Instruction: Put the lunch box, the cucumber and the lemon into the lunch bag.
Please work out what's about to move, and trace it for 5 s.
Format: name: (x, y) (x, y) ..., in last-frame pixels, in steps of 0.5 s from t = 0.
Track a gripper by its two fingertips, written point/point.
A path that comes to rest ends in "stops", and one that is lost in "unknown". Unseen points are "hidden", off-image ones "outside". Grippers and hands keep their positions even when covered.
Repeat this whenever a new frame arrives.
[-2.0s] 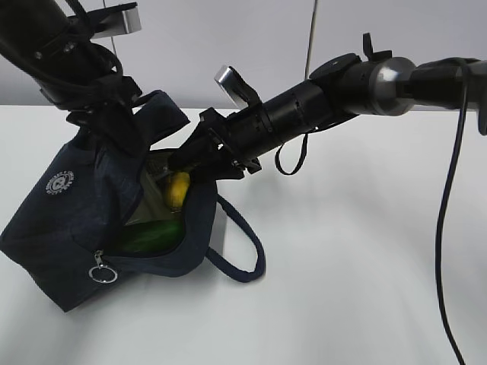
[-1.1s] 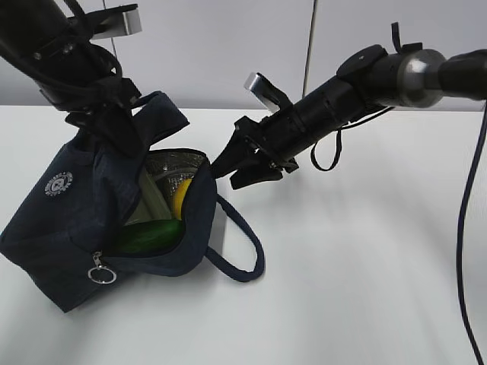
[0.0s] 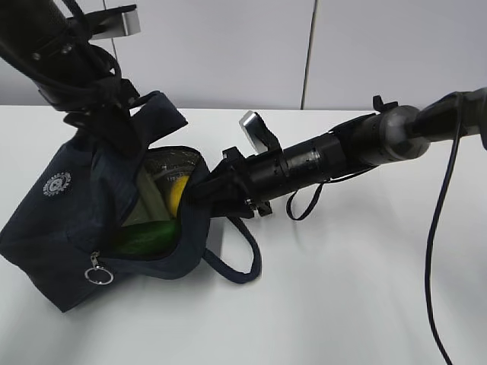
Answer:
navy lunch bag: (114, 207) (112, 205) (156, 184) (211, 159) (248, 168) (258, 175) (259, 183) stops
yellow lemon: (181, 195) (171, 187) (195, 141) hidden (259, 122) (269, 133) hidden hidden hidden hidden hidden
pale green lunch box: (139, 204) (137, 204) (159, 175) hidden hidden hidden (259, 181) stops
robot's left gripper: (133, 152)/(133, 152) (131, 153)/(131, 153) (141, 149)/(141, 149) (188, 125)/(189, 125) (230, 128)/(230, 128) (235, 145)/(235, 145) (224, 146)/(243, 143) (190, 123)/(213, 122) (159, 49)/(183, 51) (156, 41)/(180, 44) (145, 8)/(170, 10)
robot's right gripper: (189, 198)/(201, 211) (196, 201)/(196, 201) (223, 134)/(223, 135) (250, 90)/(250, 90) (286, 105)/(286, 105) (293, 109)/(293, 109) (282, 102)/(297, 109) (282, 40)/(300, 48) outside outside outside

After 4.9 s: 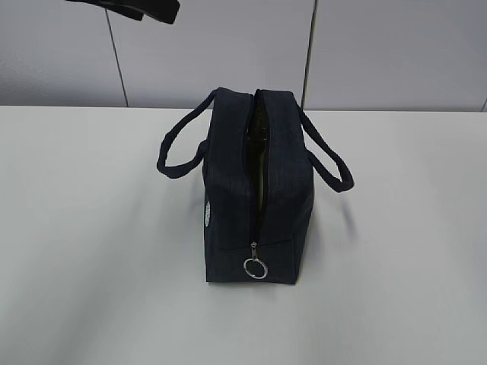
robot's left gripper: (147, 13)/(172, 16) outside (82, 38)/(107, 45) (65, 53)/(89, 60) (65, 64)/(88, 72) (65, 65)/(88, 73) (66, 74)/(88, 82) stops
robot's right gripper: outside outside (473, 106)/outside (357, 242)/(377, 228) (301, 275)/(315, 267) (262, 289)/(280, 279) (260, 279)/(280, 271) (257, 269)/(277, 261) (249, 271)/(271, 262) (241, 283)/(260, 275) (238, 284)/(251, 277)

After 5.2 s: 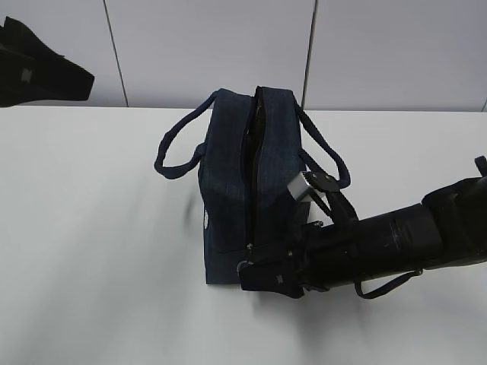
navy lunch bag: (253, 186) (253, 186) (253, 186) (248, 189) (241, 195) (240, 194) (238, 193) (237, 191) stops
robot's left gripper: (66, 77)/(86, 85) (66, 78)/(86, 86) (66, 78)/(85, 86) (66, 79)/(85, 86) (65, 79)/(85, 87) (66, 175)/(84, 185) (87, 216)/(103, 225) (116, 219)/(131, 228) (151, 231)/(165, 240) (167, 230)/(181, 239) (178, 223)/(188, 241)
robot's right gripper: (240, 283)/(249, 278) (246, 279)/(246, 279) (242, 279)/(242, 279) (229, 286)/(229, 286) (222, 283)/(222, 283) (221, 277)/(221, 277) (219, 271)/(219, 271) (217, 256)/(217, 256) (215, 246)/(215, 246) stops

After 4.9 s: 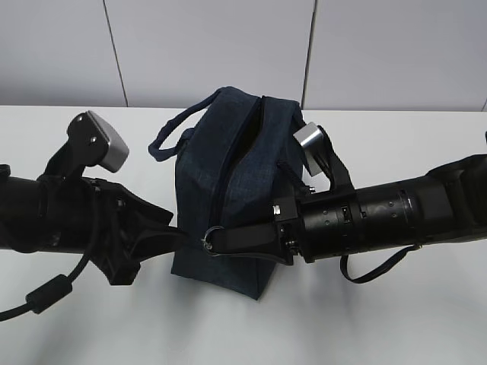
navy lunch bag: (235, 190) (236, 190) (241, 190) (242, 190) (237, 190) (236, 194) (243, 197) (248, 198) stops
robot's left gripper: (177, 222)/(188, 237) (189, 220)/(198, 237) (203, 222)/(206, 228) (207, 225)/(207, 225) (205, 228)/(205, 229) (204, 233)/(204, 234) (204, 235)/(204, 236) (211, 236)/(211, 236) stops
robot's right gripper: (215, 246)/(215, 246) (215, 246)/(215, 246) (216, 239)/(216, 239) (217, 220)/(217, 220) (200, 158)/(200, 158) (195, 120)/(195, 120) (223, 87)/(223, 87) (227, 149)/(227, 149) (292, 132)/(292, 132) (254, 198)/(254, 198) (238, 213)/(245, 210)

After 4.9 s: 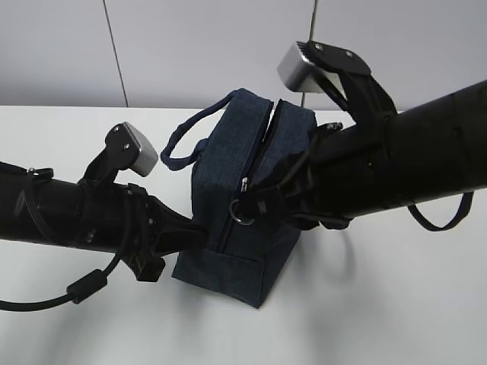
robot's right gripper: (242, 208)/(245, 207) (230, 214)/(255, 205) (232, 225)/(257, 217) (238, 227)/(255, 222) (237, 213)/(250, 210) (237, 218)/(242, 217) (237, 223)/(237, 223) (237, 200)/(237, 200) (224, 156)/(224, 156) (238, 134)/(238, 134) (261, 107)/(261, 107)

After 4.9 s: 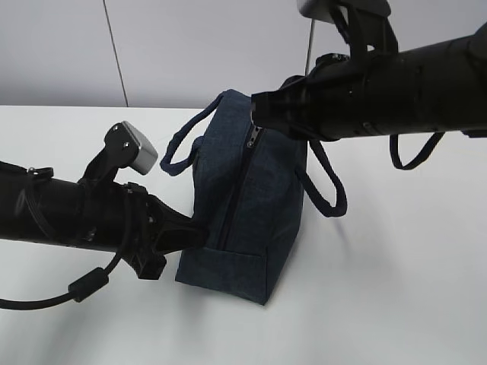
navy lunch bag: (245, 195) (244, 195) (243, 196) (244, 199) (243, 201) stops
robot's left gripper: (208, 236)/(209, 236) (209, 236)/(209, 236) (208, 237)/(208, 237) (207, 243)/(207, 243) (207, 253)/(207, 254) (206, 256)/(207, 256) (204, 251)/(207, 254) (201, 232)/(212, 243) (180, 181)/(195, 188) (174, 103)/(189, 100) (189, 132)/(204, 128)
robot's right gripper: (259, 116)/(259, 116) (245, 97)/(245, 97) (255, 81)/(255, 81) (265, 80)/(265, 80) (258, 81)/(258, 81) (258, 82)/(258, 82) stops

